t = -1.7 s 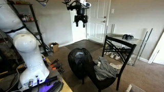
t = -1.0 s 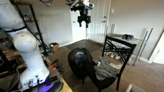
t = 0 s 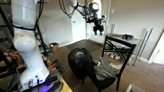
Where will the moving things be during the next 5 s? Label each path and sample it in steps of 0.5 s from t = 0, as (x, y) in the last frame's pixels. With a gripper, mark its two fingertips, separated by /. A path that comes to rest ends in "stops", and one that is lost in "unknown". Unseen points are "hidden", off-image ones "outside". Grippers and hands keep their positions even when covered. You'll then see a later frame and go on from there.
gripper: (101, 36)/(96, 35) (97, 42)/(93, 41) (98, 43)/(93, 41) (98, 44)/(93, 42) (98, 52)/(96, 48) (99, 57)/(97, 53) (103, 58)/(101, 55) (103, 60)/(101, 57) (103, 60)/(101, 57) (98, 65)/(97, 61) (99, 65)/(100, 61)

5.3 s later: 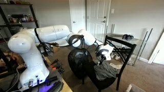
gripper: (100, 65)/(102, 62) (101, 66)/(104, 63) (100, 67)/(105, 65) (100, 67)/(105, 66) (100, 67)/(105, 66) (99, 67)/(105, 66) (98, 67)/(104, 67) (100, 67)/(104, 67) (102, 68)/(103, 68) (106, 66)/(107, 66) (106, 64)/(107, 64)

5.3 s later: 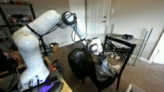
grey shirt: (105, 69) (102, 67) (99, 66) (97, 65) (97, 65) (96, 64) (94, 61) (92, 58) (91, 57) (89, 57) (87, 57)
beige cloth: (113, 66) (110, 64) (105, 63) (103, 62) (103, 62) (101, 61) (98, 59) (95, 59) (93, 58) (92, 58) (91, 58)
gripper: (103, 62)/(104, 62) (100, 58)/(101, 58) (98, 53)/(98, 52) (97, 51)/(98, 51) (97, 51)/(98, 51) (97, 51)/(97, 51) (94, 45)/(94, 44) (92, 40)/(93, 39) (90, 38)/(90, 38) (87, 38)/(88, 38) (84, 39)/(84, 38)

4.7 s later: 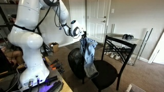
grey shirt: (89, 57) (87, 57) (85, 57) (84, 59) (83, 59) (82, 59) (82, 58) (83, 58) (84, 61) stops
beige cloth: (91, 58) (91, 57) (90, 57) hidden hidden hidden hidden hidden (77, 52) stops
gripper: (86, 38)/(86, 38) (84, 39)/(84, 38) (75, 39)/(75, 39) (75, 44)/(75, 43) (80, 46)/(80, 45) (75, 44)/(75, 44) (78, 43)/(78, 42) (79, 42)/(79, 42) (78, 43)/(79, 42) (79, 43)/(80, 40) (87, 50)/(89, 46)

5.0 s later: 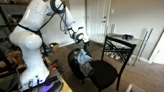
gripper: (87, 50)/(89, 46) (88, 54)/(92, 51) (88, 54)/(92, 51) (87, 56)/(91, 53) (86, 62)/(91, 59) (87, 65)/(92, 63) (87, 66)/(92, 64) (87, 66)/(92, 65) (89, 66)/(90, 65) (90, 64)/(90, 64) (91, 55)/(91, 54)

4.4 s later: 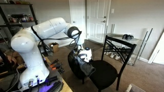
grey shirt: (85, 62) (84, 59) (84, 56) (83, 53) (83, 54) (82, 55) (82, 56) (82, 56) stops
gripper: (90, 64)/(90, 64) (91, 58)/(91, 57) (88, 44)/(89, 44) (79, 44)/(80, 44) (74, 51)/(74, 50) (74, 53)/(75, 53) (72, 51)/(73, 50) (73, 52)/(74, 50) (81, 59)/(84, 55) (82, 61)/(85, 57) (85, 59)/(88, 56)

